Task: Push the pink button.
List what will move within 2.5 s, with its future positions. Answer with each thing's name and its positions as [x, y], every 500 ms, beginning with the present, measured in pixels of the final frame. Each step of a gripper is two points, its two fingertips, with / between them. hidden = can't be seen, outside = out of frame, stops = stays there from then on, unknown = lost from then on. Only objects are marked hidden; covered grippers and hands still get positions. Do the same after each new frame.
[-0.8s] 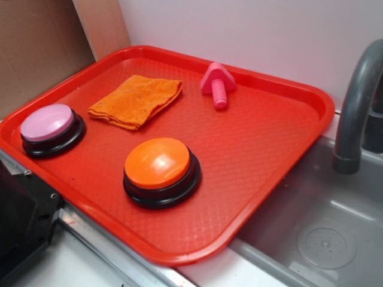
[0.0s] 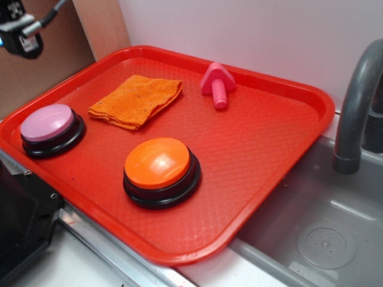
robot's right gripper: [6, 40]/[35, 49] [25, 98]/[48, 108] [43, 108]/[66, 123] [47, 109]/[70, 124] [44, 102]/[68, 117] [43, 86]/[67, 98]

